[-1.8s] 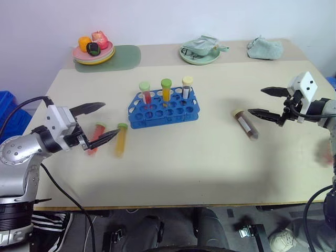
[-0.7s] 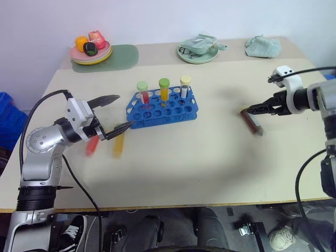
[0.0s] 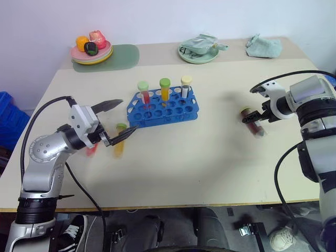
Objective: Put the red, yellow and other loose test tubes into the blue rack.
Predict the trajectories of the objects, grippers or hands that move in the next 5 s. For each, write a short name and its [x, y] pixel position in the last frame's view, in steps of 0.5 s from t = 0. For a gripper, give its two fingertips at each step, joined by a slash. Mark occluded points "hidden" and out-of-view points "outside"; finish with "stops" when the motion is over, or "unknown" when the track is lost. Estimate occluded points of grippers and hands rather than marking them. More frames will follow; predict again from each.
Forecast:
dark brown test tube with cream cap: [253, 122] [250, 121] [249, 120] [234, 86] [190, 85] [178, 88] [176, 93] [174, 99] [176, 101] [179, 103] [183, 103]
yellow test tube with green cap: [120, 140] [119, 141] [116, 142] [116, 142] [114, 143] [108, 145] [108, 145] [108, 145] [108, 145] [110, 144] [114, 142]
red test tube with pale green cap: [94, 140] [93, 141] [91, 142] [91, 142] [88, 143] [81, 146] [81, 146] [81, 146] [81, 146] [84, 145] [88, 143]
left gripper: [123, 101]/[138, 126] [123, 106]/[139, 130] [120, 106]/[137, 131] [117, 105]/[133, 130] [118, 93]/[135, 121] [117, 98]/[132, 124] [115, 99]/[130, 125] [113, 99]/[130, 125] [115, 103]/[131, 128] [102, 117]/[123, 128] [97, 130]/[114, 129]
right gripper: [250, 115]/[242, 121] [249, 114]/[236, 120] [250, 113]/[240, 118] [235, 78]/[224, 86] [194, 77]/[182, 81] [183, 80]/[170, 85] [179, 85]/[168, 90] [178, 87]/[167, 96] [195, 84]/[180, 100] [212, 91]/[204, 115] [211, 100]/[211, 129]

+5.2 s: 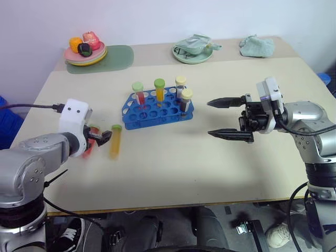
yellow test tube with green cap: [116, 142] [114, 142] [114, 142] [114, 142] [114, 142] [114, 142] [108, 126] [103, 96] [143, 88] [160, 96] [167, 100]
left gripper: [100, 134]/[112, 132] [111, 132]/[120, 133] [109, 136]/[118, 139] [116, 132]/[128, 137] [113, 137]/[122, 140] [112, 139]/[121, 141] [104, 124]/[115, 126] [97, 94]/[110, 95] [138, 83]/[150, 88] [155, 91]/[166, 96] [163, 96]/[173, 100]
right gripper: [207, 103]/[207, 132] [203, 102]/[203, 132] [200, 104]/[199, 133] [198, 103]/[197, 131] [198, 103]/[197, 131] [199, 103]/[197, 130] [201, 100]/[198, 127] [207, 95]/[202, 121] [216, 90]/[208, 115] [219, 90]/[210, 115] [222, 88]/[211, 113]

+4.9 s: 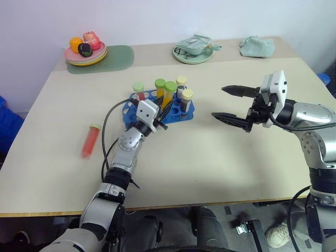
yellow test tube with green cap: [167, 100] [166, 102] [163, 106] [163, 107] [162, 107] [161, 107] [160, 107] [160, 108] [160, 108] stops
red test tube with pale green cap: [90, 142] [90, 142] [89, 142] [90, 142] [89, 142] [89, 143] [89, 143] [89, 132] [99, 90] [126, 99] [139, 103]
left gripper: [163, 96]/[173, 100] [162, 98]/[172, 101] [157, 95]/[175, 107] [107, 91]/[131, 104] [79, 117]/[102, 124] [79, 128]/[97, 133] [83, 134]/[97, 137] [86, 126]/[97, 129] [93, 85]/[107, 88] [122, 92]/[135, 97] [134, 96]/[146, 102]
right gripper: [221, 88]/[211, 113] [224, 87]/[213, 112] [224, 87]/[214, 112] [218, 102]/[213, 129] [211, 108]/[208, 135] [209, 107]/[206, 134] [210, 106]/[206, 132] [210, 105]/[206, 131] [213, 104]/[208, 129] [215, 101]/[210, 126] [218, 99]/[212, 124]

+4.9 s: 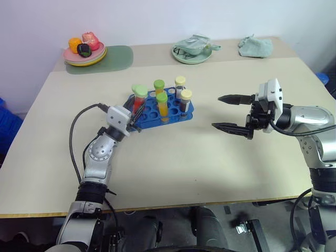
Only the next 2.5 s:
red test tube with pale green cap: [139, 103] [139, 106] [140, 109] stops
left gripper: [134, 96]/[145, 102] [132, 96]/[147, 104] [129, 96]/[148, 105] [115, 96]/[137, 110] [101, 100]/[119, 123] [106, 109]/[118, 134]
right gripper: [218, 99]/[212, 124] [218, 98]/[212, 124] [218, 97]/[212, 123] [221, 103]/[215, 127] [230, 109]/[224, 133] [238, 107]/[231, 131]

